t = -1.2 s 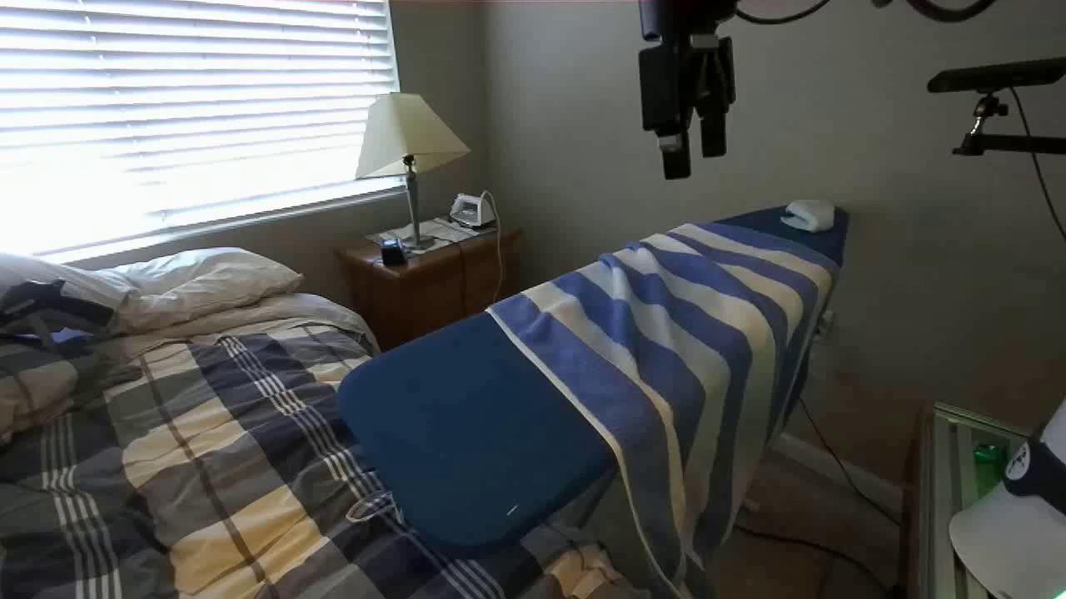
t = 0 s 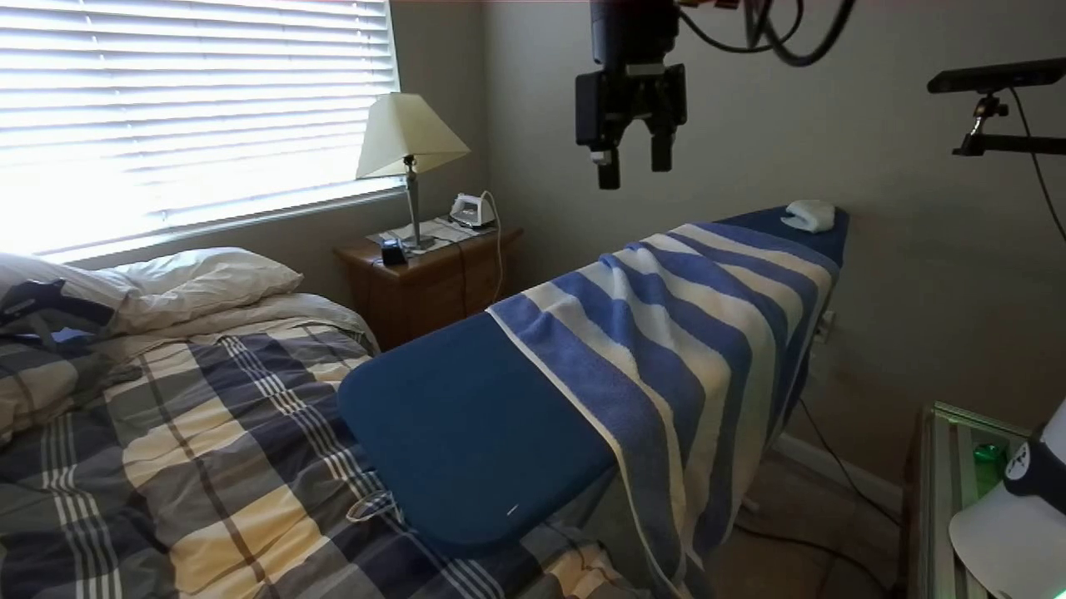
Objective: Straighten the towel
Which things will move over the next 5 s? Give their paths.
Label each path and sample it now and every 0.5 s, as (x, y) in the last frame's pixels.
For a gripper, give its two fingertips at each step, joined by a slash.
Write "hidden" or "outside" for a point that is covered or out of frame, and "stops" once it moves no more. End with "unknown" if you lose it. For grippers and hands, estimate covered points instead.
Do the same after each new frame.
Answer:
gripper: (660, 171)/(611, 188) (597, 216)/(543, 240) (574, 246)/(527, 276) (575, 245)/(527, 274) (565, 263)/(516, 295) (557, 272)/(510, 303) (534, 291)/(486, 316) (534, 302)/(487, 326) (539, 303)/(491, 326) (546, 302)/(500, 325) (534, 310)/(505, 325)

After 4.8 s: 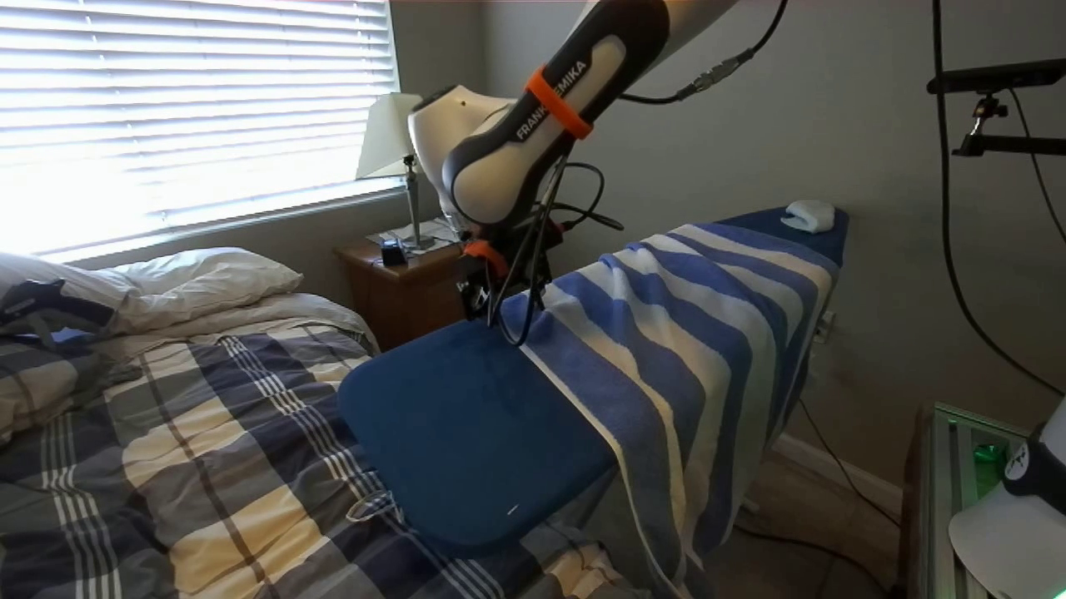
gripper: (541, 306)/(503, 325) (525, 313)/(511, 321) (519, 310)/(516, 311) (491, 293)/(488, 295) (466, 300)/(463, 303) (458, 310)/(455, 313) (446, 314)/(443, 316) (441, 311)/(438, 313) (436, 313)/(431, 316) (449, 265)/(413, 280) (545, 204)/(484, 228)

